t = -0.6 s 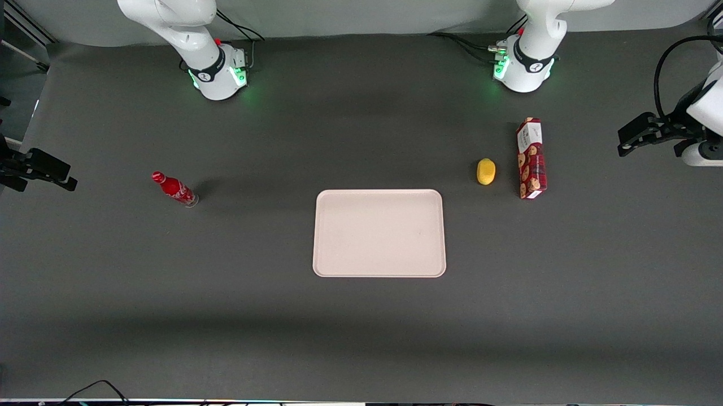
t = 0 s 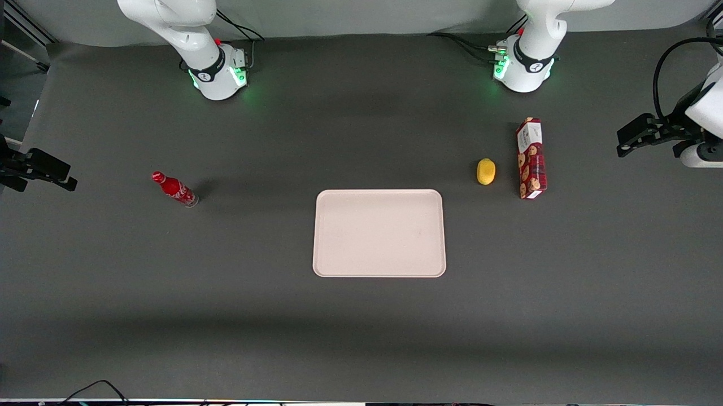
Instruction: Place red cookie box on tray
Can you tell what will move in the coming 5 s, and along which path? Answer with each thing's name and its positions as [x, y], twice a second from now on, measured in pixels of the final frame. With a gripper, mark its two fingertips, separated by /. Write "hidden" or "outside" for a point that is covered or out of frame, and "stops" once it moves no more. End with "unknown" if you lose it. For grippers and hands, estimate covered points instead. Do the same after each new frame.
red cookie box: [531, 159] [531, 159] [531, 159] [531, 159] [531, 159] [531, 159] [531, 159] [531, 159] [532, 159] [543, 159] [579, 142]
right gripper: [619, 152]/[620, 136] [615, 150]/[618, 135] [603, 148]/[609, 136] [571, 150]/[585, 142] [549, 153]/[566, 149] [527, 156]/[548, 156] [524, 156]/[544, 156] [522, 156]/[542, 156] [522, 156]/[541, 156] [532, 155]/[552, 155] [567, 136]/[588, 136]

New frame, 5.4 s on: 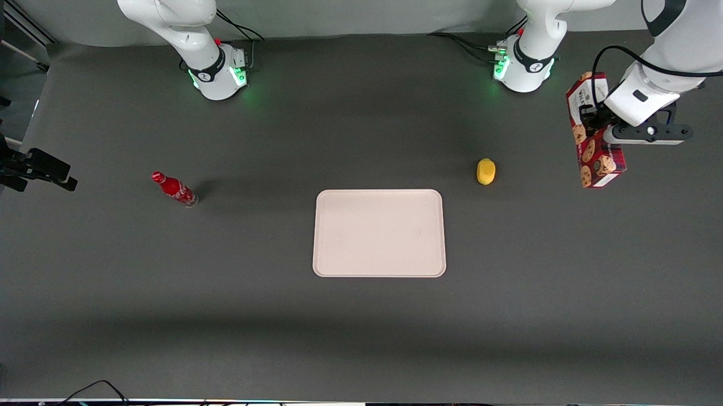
red cookie box: [595, 131] [524, 142] [448, 171] [436, 202] [428, 217] [427, 225] stops
right gripper: [583, 123]/[607, 123] [511, 134]/[535, 134] [437, 165]/[458, 165] [426, 201]/[445, 201] [419, 217]/[438, 217] [418, 224]/[436, 224] [417, 226]/[438, 226] [414, 227]/[442, 227] [443, 196]/[474, 196] [523, 162]/[552, 158] [577, 155]/[599, 147]

